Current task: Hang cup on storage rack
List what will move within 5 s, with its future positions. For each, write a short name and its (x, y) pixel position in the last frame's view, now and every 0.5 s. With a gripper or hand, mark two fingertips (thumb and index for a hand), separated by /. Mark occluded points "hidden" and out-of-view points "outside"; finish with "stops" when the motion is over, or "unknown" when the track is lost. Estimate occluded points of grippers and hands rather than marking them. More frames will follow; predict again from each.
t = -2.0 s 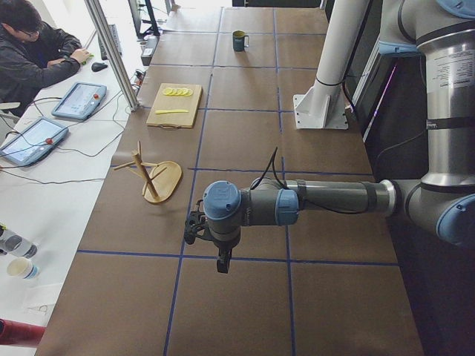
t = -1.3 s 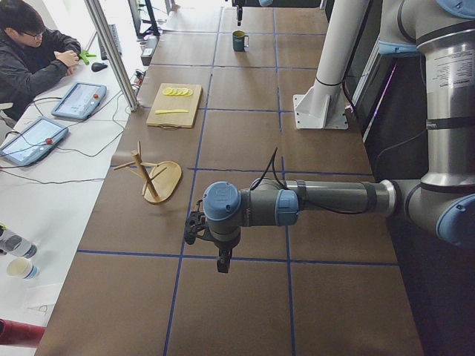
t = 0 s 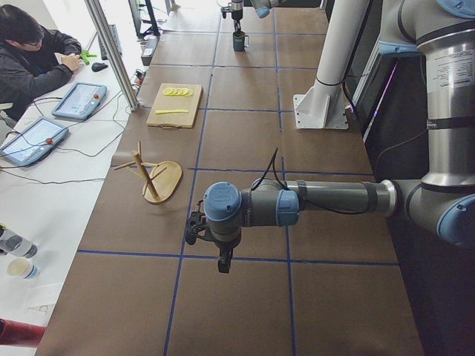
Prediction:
dark teal cup with yellow inside: (240, 41) (239, 40) (238, 47) (237, 58) (235, 70) (236, 81) (238, 92) (239, 100) (241, 101) stops
robot's right gripper: (238, 38)/(237, 35) (237, 36)/(237, 36) (236, 36)/(236, 35) (236, 49)/(236, 48) (238, 65)/(239, 64) (241, 80)/(242, 80) (241, 91)/(242, 91) (245, 96)/(245, 96) (247, 98)/(248, 97) (247, 98)/(249, 97) (242, 86)/(250, 79)

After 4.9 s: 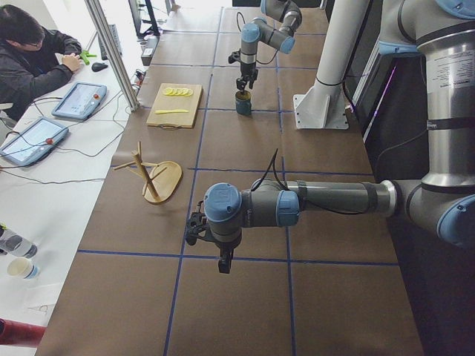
hand on the left: (75, 56)/(80, 61) (63, 46)/(68, 48) (50, 37)/(55, 35) (39, 31)/(42, 27) (30, 31)/(29, 22) (32, 28)/(34, 20) (37, 28)/(43, 21) (48, 34)/(55, 30) (70, 51)/(76, 56) (72, 53)/(78, 58) (73, 54)/(79, 59)
robot's left gripper: (227, 267)/(232, 239) (227, 266)/(232, 239) (224, 262)/(230, 234) (219, 254)/(227, 228) (203, 241)/(213, 217) (198, 218)/(212, 196) (198, 168)/(212, 150) (212, 140)/(228, 128) (222, 128)/(238, 118) (236, 120)/(250, 110) (249, 117)/(262, 108)
robot's right gripper: (242, 93)/(250, 87) (237, 57)/(244, 48) (229, 24)/(230, 15) (233, 7)/outside (237, 9)/(236, 2) (243, 3)/outside stops

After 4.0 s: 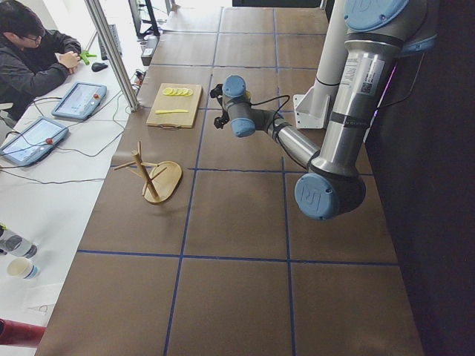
dark teal cup with yellow inside: (243, 102) (243, 102) (243, 102) (243, 102) (243, 102) (243, 102) (243, 102) (243, 102) (242, 99) (236, 95) (222, 92)
robot's left gripper: (223, 127)/(239, 117) (237, 119)/(252, 110) (249, 116)/(263, 108) (250, 117)/(263, 109) (247, 115)/(259, 107) (243, 112)/(255, 105) (243, 113)/(254, 106) (244, 112)/(252, 108) (246, 110)/(249, 108) (245, 102)/(247, 100) (231, 99)/(233, 96)

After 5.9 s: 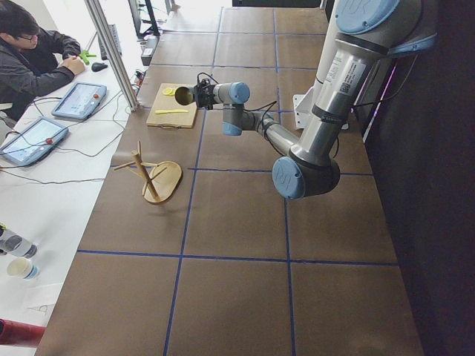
dark teal cup with yellow inside: (185, 95) (164, 99) (146, 108) (142, 117) (143, 125) (144, 133) (145, 138) (146, 141) (146, 145) (145, 147) (143, 148)
robot's left gripper: (198, 98)/(197, 94) (175, 95)/(172, 91) (156, 102)/(153, 99) (149, 110)/(145, 109) (151, 123)/(147, 122) (154, 127)/(149, 127) (156, 132)/(151, 132) (156, 137)/(152, 136) (156, 139)/(151, 139) (156, 141)/(149, 141) (164, 142)/(145, 142)

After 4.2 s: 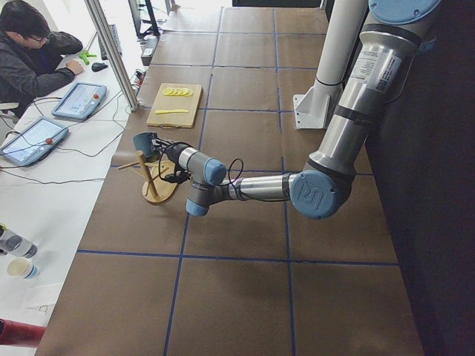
robot's left gripper: (155, 140)/(151, 140) (158, 142)/(148, 142) (164, 140)/(145, 140) (169, 129)/(150, 127) (184, 115)/(168, 104) (197, 119)/(189, 98) (193, 126)/(193, 103) (182, 148)/(191, 128) (170, 181)/(186, 167) (178, 199)/(197, 188) (195, 254)/(206, 229)

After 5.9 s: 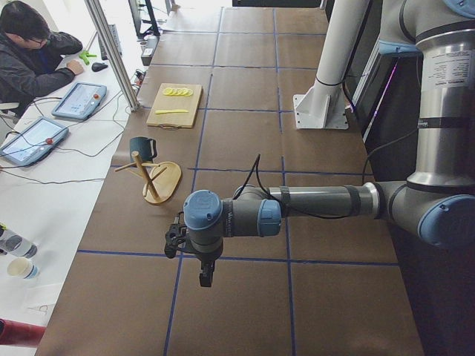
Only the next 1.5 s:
robot's left gripper: (209, 281)/(214, 252) (218, 273)/(221, 244) (220, 268)/(224, 241) (213, 263)/(217, 236)

